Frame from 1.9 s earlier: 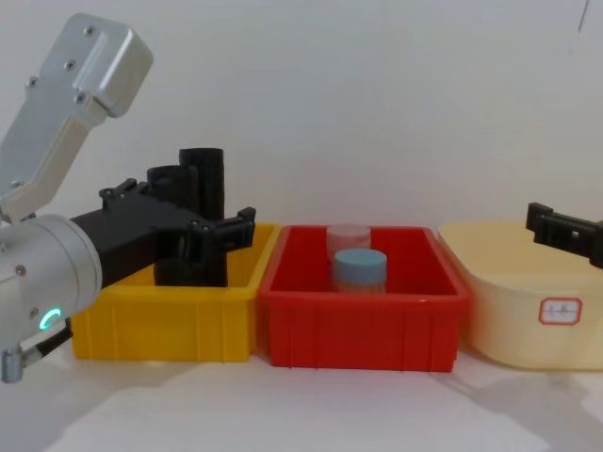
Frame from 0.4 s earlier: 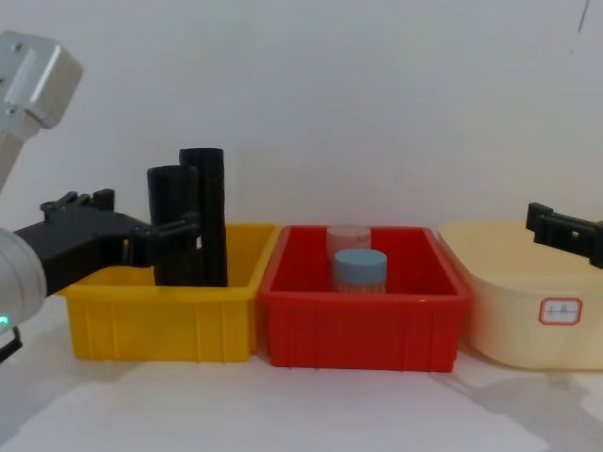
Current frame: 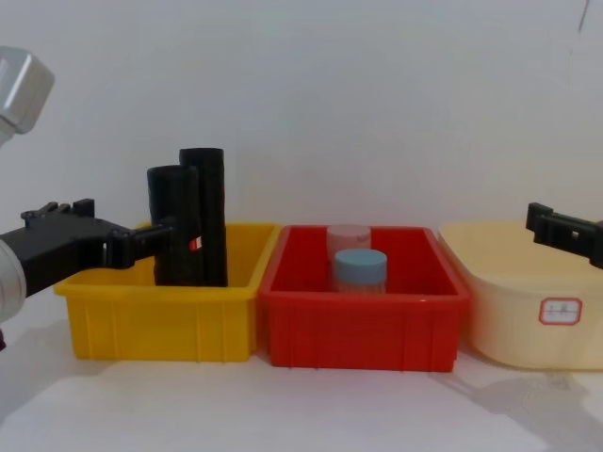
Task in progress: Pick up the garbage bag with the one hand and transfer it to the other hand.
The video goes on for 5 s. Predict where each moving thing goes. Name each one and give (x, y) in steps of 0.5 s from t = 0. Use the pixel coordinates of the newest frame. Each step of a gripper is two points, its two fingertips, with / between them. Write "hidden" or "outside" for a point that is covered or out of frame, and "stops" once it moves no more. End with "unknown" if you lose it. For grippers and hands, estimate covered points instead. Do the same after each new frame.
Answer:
black garbage bag roll: (177, 254) (177, 254) (177, 254) (177, 254) (174, 253) (182, 208) (219, 108) (292, 107) (343, 155) (364, 165) (380, 171)
left gripper: (171, 233)/(87, 210) (187, 230)/(107, 213) (192, 220)/(117, 203) (200, 211)/(131, 197) (195, 205)/(154, 197) (196, 157)/(158, 152) (226, 53)/(187, 53) (299, 52)/(257, 48) (351, 102)/(309, 94) (368, 112)/(328, 102) (381, 118)/(342, 107)
right gripper: (533, 218)/(601, 203) (533, 218)/(601, 203) (533, 218)/(601, 203) (533, 218)/(601, 203) (533, 218)/(601, 203) (533, 218)/(601, 203) (533, 218)/(601, 203) (533, 218)/(601, 203) (533, 218)/(601, 203) (516, 235)/(595, 215) (493, 265)/(575, 234)

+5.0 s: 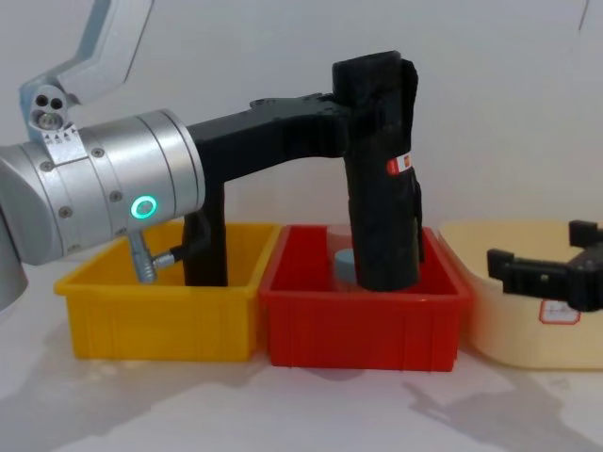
right gripper: (493, 265)/(575, 234) (462, 280)/(536, 240) (424, 271)/(491, 230) (409, 264)/(465, 223) (393, 252)/(440, 213) (370, 236)/(418, 203) (343, 228)/(399, 203) (330, 224)/(388, 203) (318, 225)/(378, 206) (310, 224)/(371, 207) (313, 227)/(361, 212)

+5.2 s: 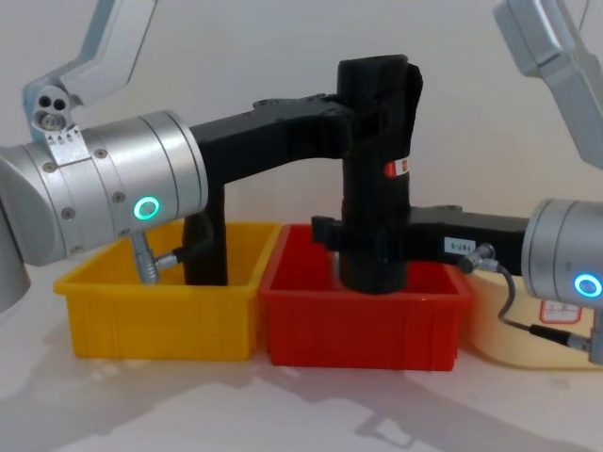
black garbage bag roll: (376, 174) (379, 177) (418, 166) (506, 147) hidden hidden hidden hidden hidden hidden hidden
left gripper: (384, 118)/(345, 107) (390, 117)/(348, 105) (412, 112)/(341, 100) (421, 109)/(337, 99) (422, 108)/(337, 99) (401, 105)/(317, 97) (365, 101)/(284, 94) (281, 100)/(201, 94) (204, 122)/(123, 115) (181, 132)/(100, 124) (175, 134)/(94, 127)
right gripper: (317, 230)/(356, 216) (328, 233)/(358, 219) (367, 220)/(398, 207) (457, 198)/(487, 186) outside outside outside (546, 138)/(601, 125) (454, 169)/(518, 147) (400, 203)/(461, 183) (364, 235)/(421, 213)

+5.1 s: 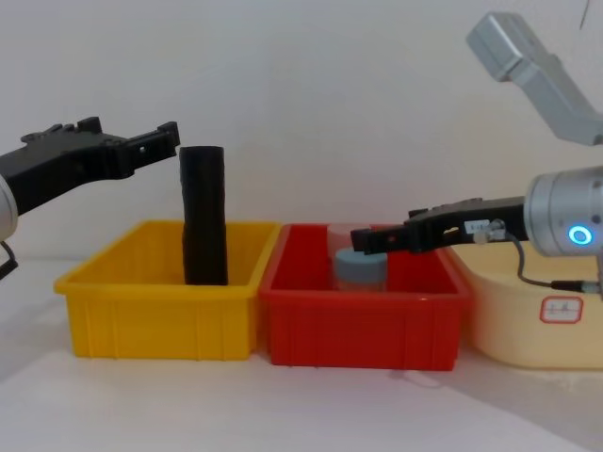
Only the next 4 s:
jar with blue lid: (360, 297) (360, 297) (361, 296) (363, 292) (369, 272) (404, 218) (472, 183) (507, 232) (541, 281)
right gripper: (356, 241)/(413, 219) (344, 258)/(401, 237) (343, 266)/(391, 246) (345, 267)/(381, 250) (352, 245)/(383, 232) (387, 191)/(420, 181) (458, 150)/(494, 140) (501, 164)/(544, 154) (544, 179)/(593, 169)

